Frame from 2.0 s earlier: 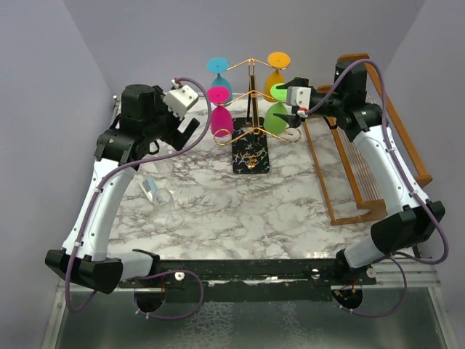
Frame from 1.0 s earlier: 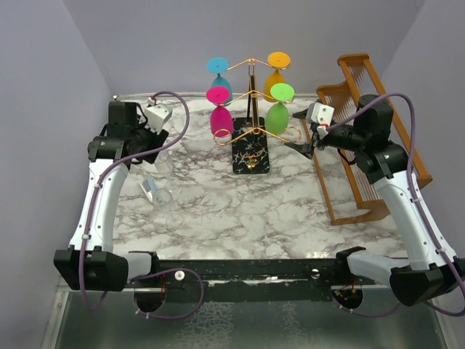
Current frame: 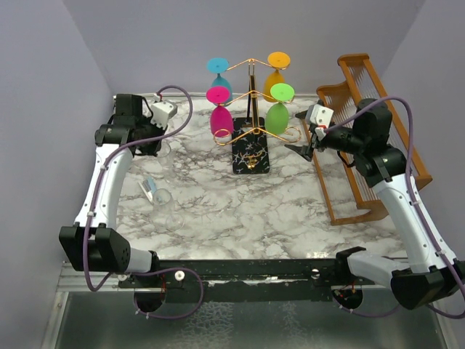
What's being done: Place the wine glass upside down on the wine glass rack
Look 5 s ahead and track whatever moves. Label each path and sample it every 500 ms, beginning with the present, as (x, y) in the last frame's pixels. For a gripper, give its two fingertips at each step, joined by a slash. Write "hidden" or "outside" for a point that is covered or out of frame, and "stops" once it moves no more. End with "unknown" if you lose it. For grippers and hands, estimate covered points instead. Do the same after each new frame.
clear wine glass: (168, 161) (161, 113) (204, 83) (231, 84) (239, 87) (247, 90) (267, 90) (300, 85) (329, 95) (329, 119) (311, 130)
robot's left gripper: (159, 147)/(160, 148) (144, 101)/(145, 102) (174, 71)/(175, 71) (202, 73)/(202, 74) (211, 77)/(212, 78) (213, 82)/(216, 83) (202, 88)/(216, 99) (193, 96)/(213, 111) (190, 96)/(211, 111) stops
robot's right gripper: (286, 144)/(295, 116) (289, 131)/(307, 102) (280, 127)/(294, 99) (271, 106)/(281, 94) (275, 95)/(279, 93) (281, 90)/(282, 89) (306, 80)/(308, 80) (343, 71)/(346, 70) (369, 79)/(372, 78) (353, 100)/(354, 98) (322, 111)/(323, 109)

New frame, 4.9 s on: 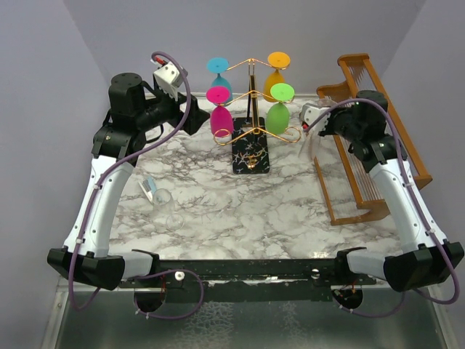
clear wine glass: (315, 129) (295, 134) (281, 143) (278, 148) (282, 151) (287, 156) (291, 156) (291, 155) (286, 154) stops
robot's right gripper: (327, 110)/(328, 108) (304, 111)/(304, 109) (291, 118)/(291, 116) (287, 122)/(287, 120) (289, 126)/(289, 123) (294, 131)/(294, 129) (301, 132)/(301, 130) (302, 131)/(302, 128) (297, 131)/(297, 128) (292, 134)/(292, 129) (289, 136)/(289, 130)

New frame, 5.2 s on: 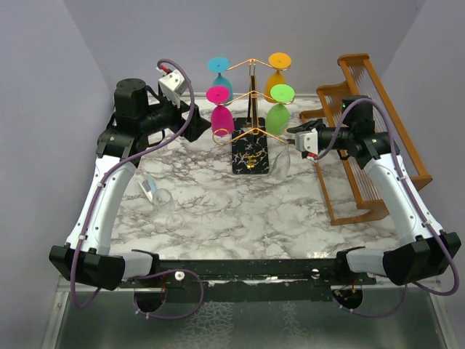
clear wine glass: (167, 209) (167, 209) (167, 209) (167, 209) (167, 209) (167, 209) (167, 209) (168, 208) (174, 198) (197, 168) (223, 138)
robot's left gripper: (191, 107)/(211, 123) (191, 107)/(211, 123) (191, 108)/(211, 124) (191, 112)/(209, 130) (177, 146)/(188, 172) (166, 175)/(173, 195) (162, 183)/(166, 197) (165, 192)/(166, 196) (169, 180)/(169, 181) (184, 157)/(184, 158) (201, 125)/(202, 126)
robot's right gripper: (287, 139)/(287, 131) (286, 143)/(285, 129) (283, 146)/(282, 131) (283, 153)/(281, 136) (292, 163)/(292, 132) (296, 168)/(298, 133) (296, 170)/(297, 136) (297, 169)/(299, 136) (301, 156)/(310, 123) (299, 139)/(317, 110) (290, 140)/(303, 113)

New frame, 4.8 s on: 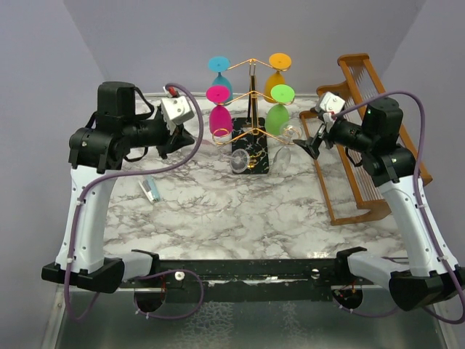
clear wine glass: (214, 151) (236, 118) (243, 104) (243, 103) (247, 105) (255, 104) (256, 92) (241, 93) (225, 110) (228, 128) (230, 134)
robot's left gripper: (194, 139)/(195, 140) (207, 107)/(208, 107) (213, 95)/(214, 96) (214, 94)/(214, 95) (216, 99)/(217, 100) (197, 100)/(211, 112) (154, 94)/(180, 111) (135, 93)/(165, 109) (128, 91)/(159, 106) stops
robot's right gripper: (294, 140)/(310, 110) (283, 133)/(293, 112) (280, 122)/(288, 109) (276, 115)/(281, 110) (280, 110)/(281, 108) (292, 92)/(293, 91) (294, 78)/(295, 77) (276, 76)/(278, 75) (256, 87)/(258, 86) (248, 104)/(248, 103) (246, 112)/(247, 111)

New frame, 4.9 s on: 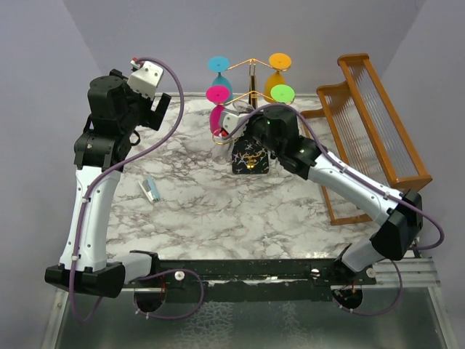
clear wine glass: (230, 132) (231, 143) (228, 149) (225, 151) (219, 152) (213, 153) (213, 150) (215, 148) (219, 147) (223, 148) (227, 149)
robot's left gripper: (128, 92)/(159, 107) (133, 93)/(163, 108) (135, 94)/(164, 109) (137, 94)/(166, 110) (138, 95)/(167, 111) (139, 96)/(168, 111) (140, 97)/(168, 113) stops
robot's right gripper: (246, 111)/(247, 110) (245, 121)/(245, 119) (241, 124)/(241, 122) (238, 128)/(238, 126) (235, 126)/(235, 125) (229, 127)/(229, 125) (228, 123)/(228, 121) (232, 120)/(233, 118) (232, 121)/(233, 119) (231, 130)/(232, 126) (230, 133)/(231, 128)

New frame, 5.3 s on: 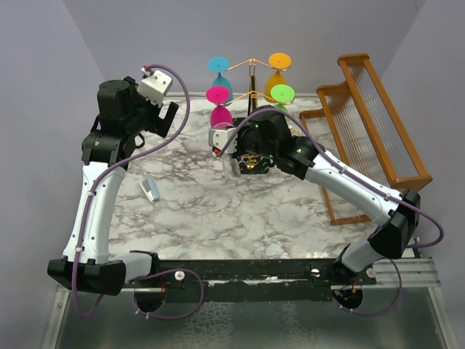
clear wine glass: (230, 150) (224, 150) (220, 150) stops
robot's left gripper: (143, 100)/(170, 116) (144, 102)/(171, 118) (145, 103)/(172, 119) (150, 107)/(175, 123) (146, 101)/(173, 116) (143, 104)/(172, 117) (130, 102)/(161, 113) (122, 109)/(155, 119) (123, 116)/(155, 125) (118, 119)/(151, 128) (115, 111)/(149, 116)
robot's right gripper: (231, 135)/(231, 128) (232, 137)/(232, 129) (237, 137)/(238, 126) (248, 126)/(253, 113) (295, 92)/(326, 75) (299, 93)/(332, 79) (316, 91)/(352, 79) (322, 94)/(359, 81) (329, 108)/(367, 93) (323, 123)/(357, 106) (324, 122)/(359, 108)

